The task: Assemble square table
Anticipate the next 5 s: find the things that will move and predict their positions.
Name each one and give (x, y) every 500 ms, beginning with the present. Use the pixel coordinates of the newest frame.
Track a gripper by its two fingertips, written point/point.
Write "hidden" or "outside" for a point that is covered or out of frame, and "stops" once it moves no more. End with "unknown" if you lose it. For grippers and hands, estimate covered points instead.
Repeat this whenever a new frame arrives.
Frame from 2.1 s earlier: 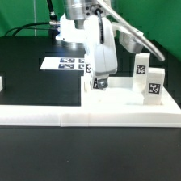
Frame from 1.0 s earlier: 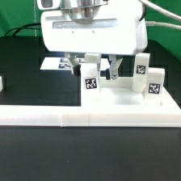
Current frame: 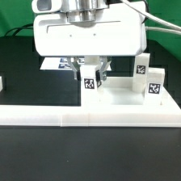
white table leg with tags: (91, 84) (91, 84) (92, 84) (93, 85) (94, 85) stops
gripper: (83, 79)/(97, 80) (84, 79)/(92, 81) (100, 78)/(98, 81) (94, 79)/(100, 87) (89, 81)/(112, 86) (79, 79)/(113, 81) (89, 80)/(103, 81) (91, 79)/(95, 83) (91, 79)/(95, 85) (80, 80)/(105, 85) (80, 81)/(115, 82)

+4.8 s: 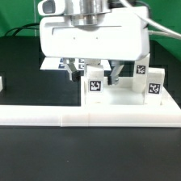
gripper: (78, 81)/(108, 84) (77, 83)/(112, 82) (87, 83)/(102, 83) (88, 82)/(98, 85) (92, 81)/(95, 85) (88, 78)/(108, 84) (84, 78)/(114, 83) (77, 80)/(112, 80) (81, 81)/(104, 81) (86, 80)/(101, 82) (92, 80)/(97, 84)

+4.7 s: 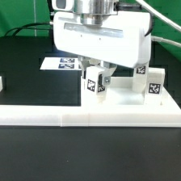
gripper: (90, 79)/(102, 83) (94, 79)/(96, 84) (91, 78)/(99, 86) (84, 78)/(108, 86) (73, 80)/(107, 82) (76, 81)/(103, 82) (83, 81)/(98, 83) (90, 81)/(99, 85) (95, 81)/(96, 86) (97, 80)/(93, 86) (98, 81)/(90, 86)

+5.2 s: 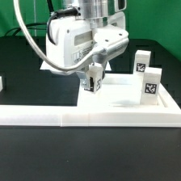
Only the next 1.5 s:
gripper: (97, 80)/(89, 85) (99, 79)/(86, 87) (96, 73)/(93, 83) (95, 73)/(94, 84)

